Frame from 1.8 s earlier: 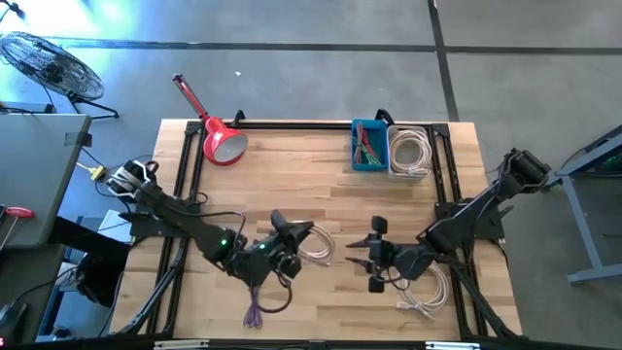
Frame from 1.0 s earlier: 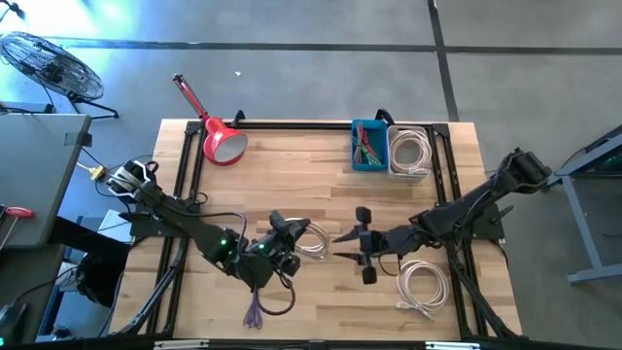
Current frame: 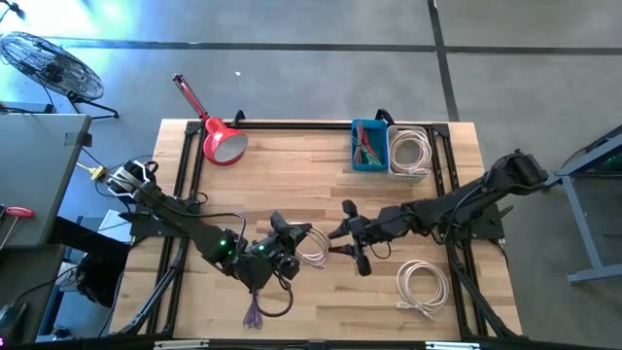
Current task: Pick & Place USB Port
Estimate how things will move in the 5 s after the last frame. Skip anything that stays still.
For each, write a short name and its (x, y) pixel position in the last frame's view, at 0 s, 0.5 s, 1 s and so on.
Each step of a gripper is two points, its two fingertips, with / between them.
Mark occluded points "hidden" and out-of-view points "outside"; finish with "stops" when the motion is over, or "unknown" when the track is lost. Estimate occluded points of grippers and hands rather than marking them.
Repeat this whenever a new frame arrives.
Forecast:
coiled white cable: (309, 246) (329, 214) (349, 182) (370, 151) (396, 138) (409, 142) (410, 144) stops
robot's left gripper: (312, 224)/(312, 226) (312, 222)/(312, 230) (290, 229)/(291, 235) (283, 230)/(285, 236) (277, 244)/(280, 249) (277, 243)/(281, 250) (277, 243)/(281, 250) (277, 242)/(281, 250) (277, 242)/(280, 249) (280, 248)/(285, 259) (261, 255)/(262, 273)
robot's right gripper: (325, 252)/(323, 242) (323, 243)/(322, 242) (349, 210)/(350, 209) (390, 156)/(390, 156) (410, 143)/(410, 143) (426, 146)/(427, 145) (423, 154)/(423, 154) (414, 160)/(415, 159) (407, 166)/(413, 156) (399, 165)/(407, 154) (390, 180)/(396, 168)

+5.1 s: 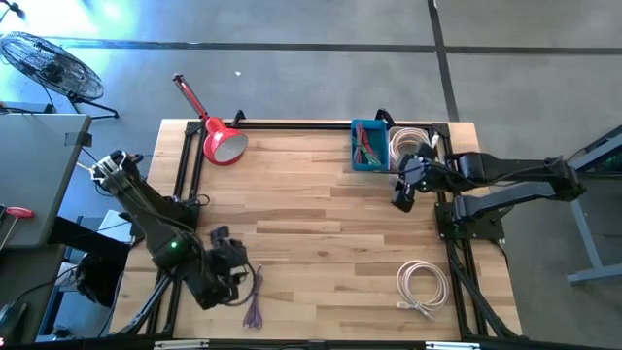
bundled purple cable: (255, 299) (255, 299) (255, 299) (255, 299) (255, 299) (255, 299) (255, 299) (255, 299) (255, 299) (265, 278) (281, 248)
robot's left gripper: (247, 255)/(250, 272) (241, 280)/(243, 295) (246, 284)/(235, 294) (258, 287)/(244, 292) (253, 292)/(241, 294) (260, 285)/(253, 286) (258, 288)/(252, 289) (258, 290)/(252, 291) (259, 288)/(253, 289) (260, 281)/(259, 281) (277, 240)/(277, 240)
robot's right gripper: (389, 181)/(395, 169) (386, 185)/(391, 172) (385, 185)/(391, 173) (382, 184)/(387, 171) (379, 186)/(385, 175) (379, 187)/(385, 176) (379, 187)/(385, 176) (379, 187)/(385, 176) (379, 187)/(385, 176) (367, 199)/(373, 187) (332, 235)/(332, 221)

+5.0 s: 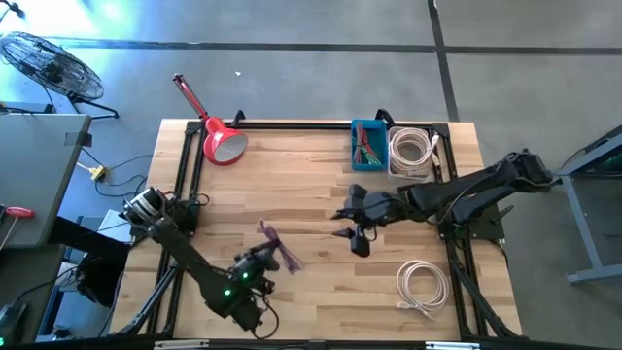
bundled purple cable: (281, 248) (294, 248) (293, 240) (294, 240) (297, 241) (299, 239) (300, 237) (313, 220) (330, 199) (348, 172) (368, 130)
robot's left gripper: (277, 240)/(277, 240) (289, 240)/(289, 240) (295, 230)/(295, 230) (296, 232)/(296, 232) (297, 232)/(297, 232) (299, 233)/(299, 233) (300, 234)/(298, 234) (301, 244)/(298, 245) (296, 245)/(295, 248) (277, 214)/(278, 220) (279, 213)/(280, 219)
robot's right gripper: (332, 235)/(332, 221) (316, 256)/(312, 242) (309, 258)/(306, 244) (306, 255)/(303, 240) (305, 250)/(302, 238) (306, 240)/(306, 240) (307, 239)/(307, 239) (308, 235)/(308, 235) (319, 217)/(319, 217) (356, 170)/(356, 170) (377, 137)/(377, 137)

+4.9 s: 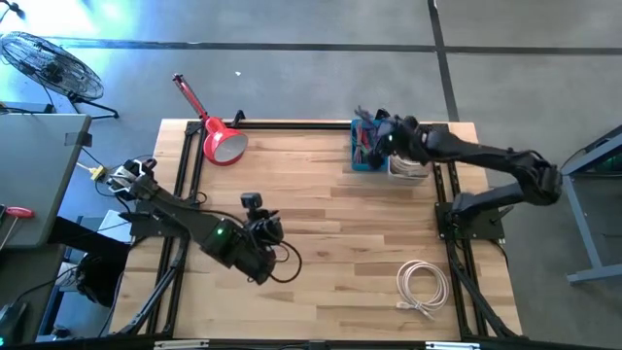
bundled purple cable: (369, 128) (362, 135) (363, 138) (364, 142) stops
robot's right gripper: (376, 140)/(376, 140) (365, 142)/(365, 142) (371, 147)/(371, 147) (370, 150)/(374, 147) (353, 173)/(358, 170) (385, 233)/(390, 228) (411, 260)/(414, 251) (417, 264)/(418, 254) (421, 269)/(421, 259) (420, 271)/(419, 261) (415, 264)/(415, 255)

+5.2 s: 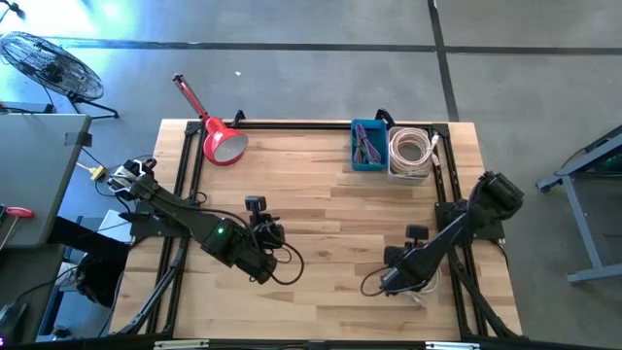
coiled white cable: (416, 276) (398, 256) (371, 219) (378, 186) (397, 155) (402, 153) (405, 154) stops
robot's left gripper: (280, 217)/(280, 223) (280, 217)/(280, 223) (280, 218)/(281, 223) (282, 219)/(283, 225) (283, 219)/(284, 225) (283, 219)/(284, 225) (283, 219)/(284, 225) (287, 221)/(288, 227) (273, 203)/(274, 209) (228, 192)/(229, 198) (227, 215)/(227, 221)
robot's right gripper: (413, 255)/(413, 251) (407, 237)/(408, 237) (389, 210)/(389, 210) (410, 142)/(410, 142) (427, 143)/(427, 143) (428, 144)/(428, 144) (417, 150)/(422, 147) (416, 152)/(422, 148) (421, 157)/(425, 152) (430, 188)/(429, 180) (417, 204)/(413, 195)

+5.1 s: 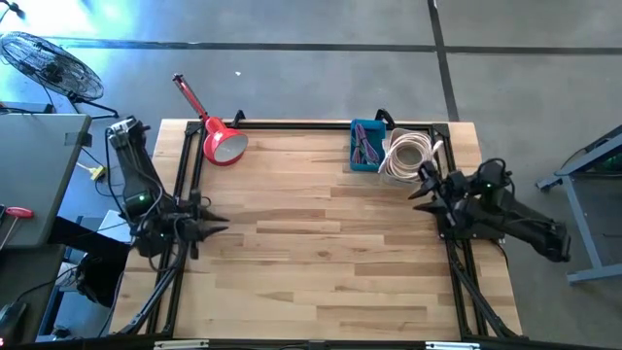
robot's left gripper: (229, 221)/(228, 227) (232, 242)/(232, 245) (235, 241)/(235, 241) (235, 239)/(235, 239) (236, 236)/(236, 236) (237, 234)/(237, 234) (252, 236)/(252, 236) (260, 226)/(260, 226) (257, 222)/(257, 222) (252, 218)/(252, 218) (251, 215)/(251, 216)
robot's right gripper: (414, 207)/(409, 199) (410, 218)/(406, 210) (391, 225)/(388, 217) (384, 229)/(381, 221) (382, 228)/(380, 220) (383, 213)/(381, 206) (383, 211)/(381, 203) (383, 214)/(381, 206) stops

